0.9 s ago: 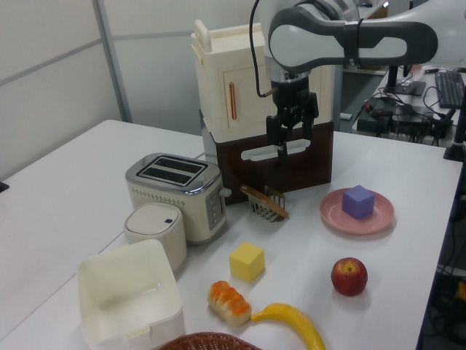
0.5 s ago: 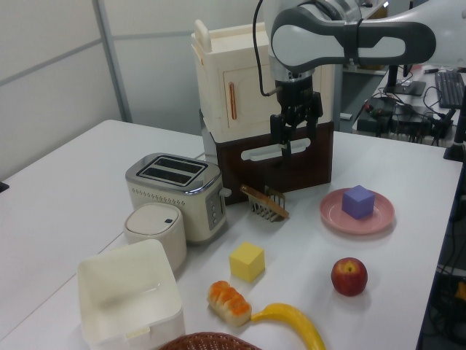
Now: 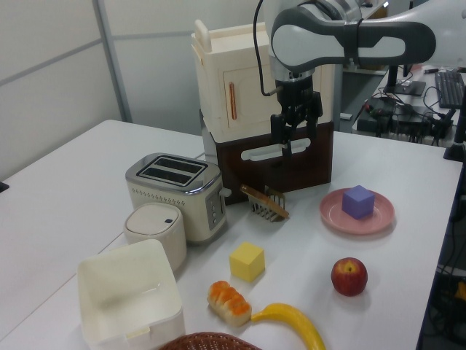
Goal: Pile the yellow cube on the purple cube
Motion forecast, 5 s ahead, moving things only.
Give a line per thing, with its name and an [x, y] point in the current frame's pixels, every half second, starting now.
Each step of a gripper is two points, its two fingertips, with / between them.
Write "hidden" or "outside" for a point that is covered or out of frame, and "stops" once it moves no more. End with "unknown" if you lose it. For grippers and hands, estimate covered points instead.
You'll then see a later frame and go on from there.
yellow cube: [247, 262] [247, 262] [247, 262] [247, 262] [247, 262] [247, 262] [247, 262] [248, 260] [249, 246] [266, 200] [302, 166]
gripper: [311, 139]/[289, 156] [301, 151]/[279, 168] [274, 196]/[254, 215] [264, 215]/[241, 234] [265, 230]/[243, 251] [258, 241]/[237, 263] [257, 243]/[237, 266] [258, 245]/[239, 268] [255, 249]/[242, 264] [275, 189]/[260, 201] [315, 155]/[297, 164]

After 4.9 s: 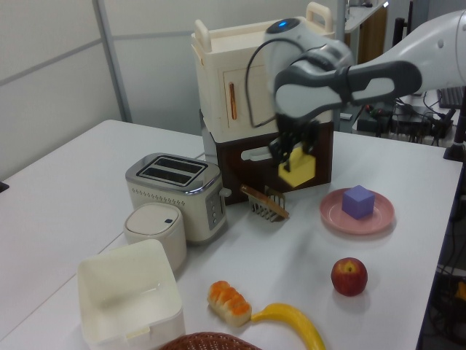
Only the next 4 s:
yellow cube: [296, 168] [336, 158] [359, 161] [364, 170] [361, 177] [357, 181] stops
gripper: [307, 159]/[290, 169] [353, 143]/[337, 152] [368, 157]/[354, 166] [372, 163]/[358, 172] [368, 168]/[356, 178] [364, 175]/[351, 184] [364, 172]/[346, 186] [366, 166]/[346, 181] [363, 130]/[338, 144]

